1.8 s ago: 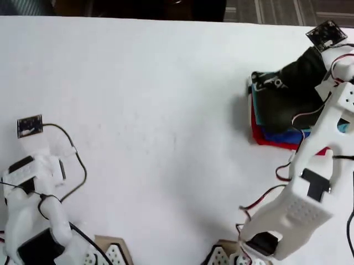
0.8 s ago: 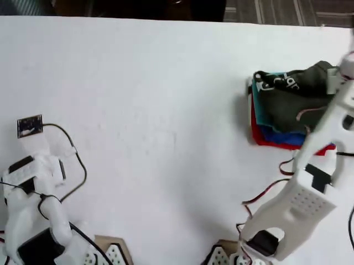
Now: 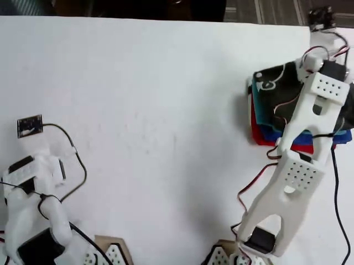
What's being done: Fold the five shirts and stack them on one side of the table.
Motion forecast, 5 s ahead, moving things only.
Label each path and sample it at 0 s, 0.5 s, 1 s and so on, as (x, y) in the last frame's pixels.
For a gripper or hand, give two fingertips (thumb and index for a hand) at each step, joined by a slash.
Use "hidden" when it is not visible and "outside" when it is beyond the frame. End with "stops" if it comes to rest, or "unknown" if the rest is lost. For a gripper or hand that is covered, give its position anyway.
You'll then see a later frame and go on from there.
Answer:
dark green printed shirt: (303, 97) (304, 94) (304, 96) (304, 96) (309, 103) stops
left gripper: (49, 162)/(55, 160) (49, 162)/(55, 160) (49, 162)/(55, 160) (49, 162)/(55, 160) (49, 162)/(55, 160) (49, 162)/(55, 160) (49, 162)/(55, 160) (49, 162)/(55, 160) (57, 166)/(63, 163) (72, 172)/(76, 169) (86, 179)/(88, 174)
right gripper: (306, 73)/(307, 68) (329, 72)/(330, 67) (342, 84)/(344, 79) (349, 93)/(351, 88) (351, 118)/(353, 112) outside (315, 101)/(321, 87) (290, 115)/(290, 103) (271, 134)/(269, 125) (257, 157)/(255, 150) (242, 180)/(240, 175)

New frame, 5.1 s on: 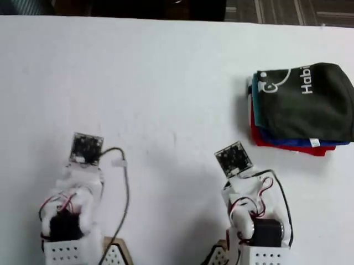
left gripper: (89, 180)/(91, 175) (95, 181)/(97, 176) (98, 183)/(100, 179) stops

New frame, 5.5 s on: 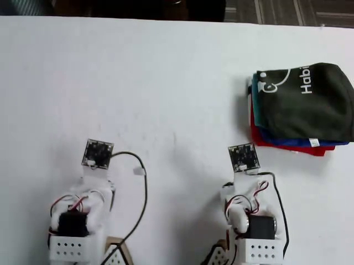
human hand: outside outside outside outside (353, 72)/(330, 63) (353, 68)/(341, 60) (352, 65)/(349, 59) outside outside outside outside

